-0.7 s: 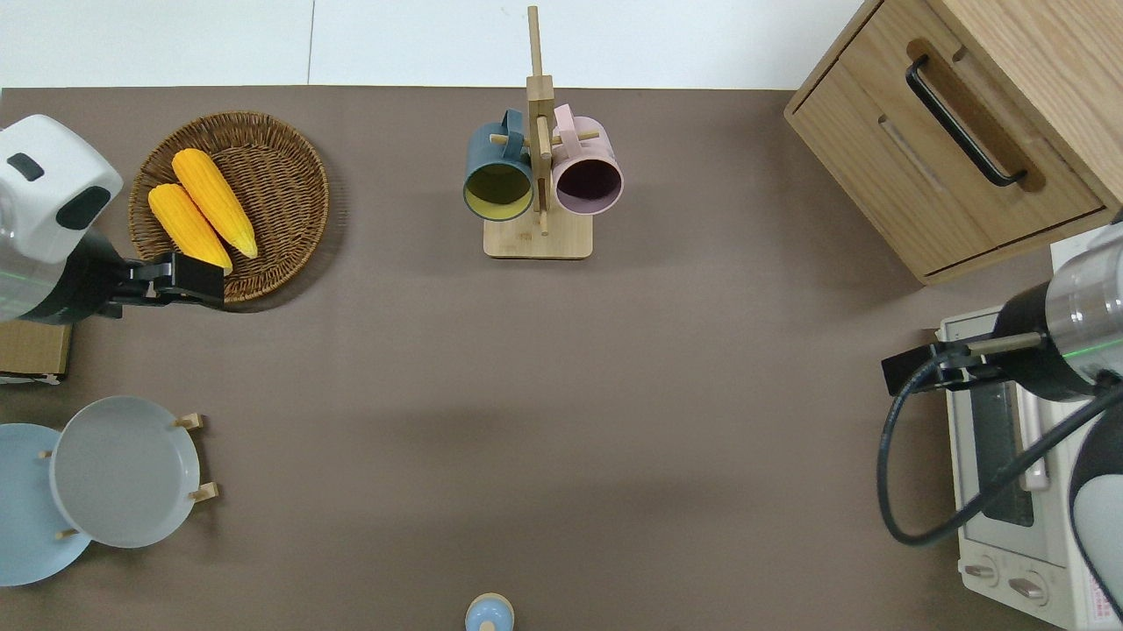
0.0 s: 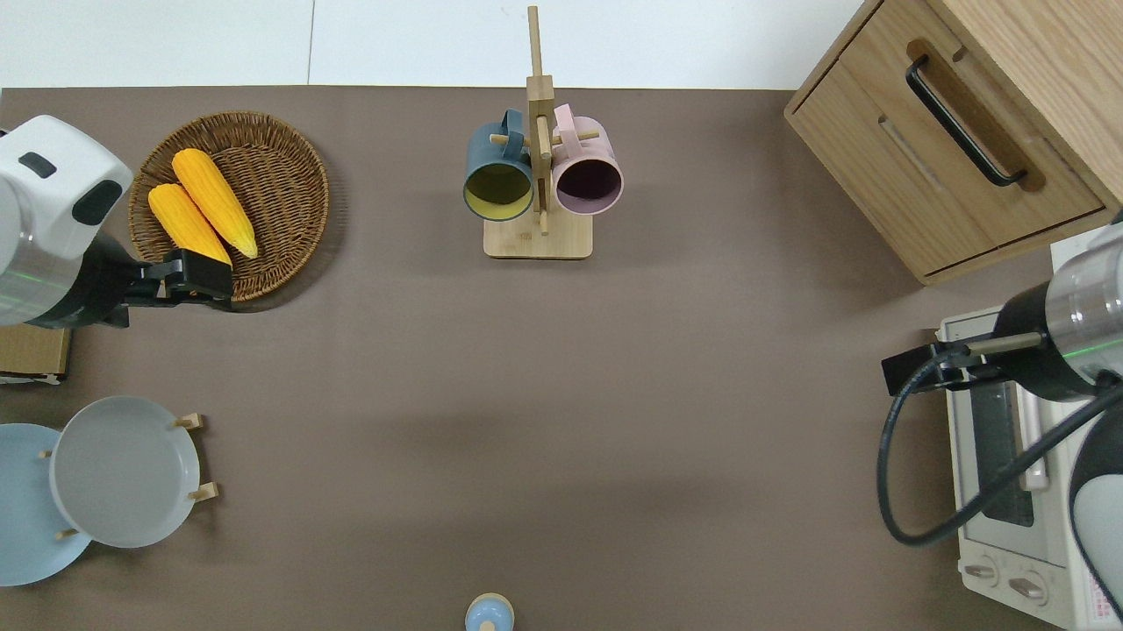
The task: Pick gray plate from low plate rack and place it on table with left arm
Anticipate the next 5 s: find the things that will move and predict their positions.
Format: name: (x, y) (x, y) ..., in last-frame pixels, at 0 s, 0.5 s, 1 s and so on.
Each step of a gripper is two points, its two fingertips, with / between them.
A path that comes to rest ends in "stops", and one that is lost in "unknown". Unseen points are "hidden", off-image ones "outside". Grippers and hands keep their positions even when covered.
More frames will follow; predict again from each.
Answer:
gray plate: (125, 471) (125, 471) (125, 471) (125, 471) (125, 471) (128, 470) (146, 462) (169, 453) (321, 433) (338, 443) (349, 445)
left gripper: (232, 270)/(232, 296) (191, 327)/(180, 353) (154, 381)/(132, 406) (133, 414)/(108, 439) (113, 442)/(86, 468) (95, 445)/(76, 465) (103, 441)/(88, 459) (118, 437)/(106, 453) (272, 415)/(263, 433) (292, 427)/(283, 443) (307, 403)/(297, 435)

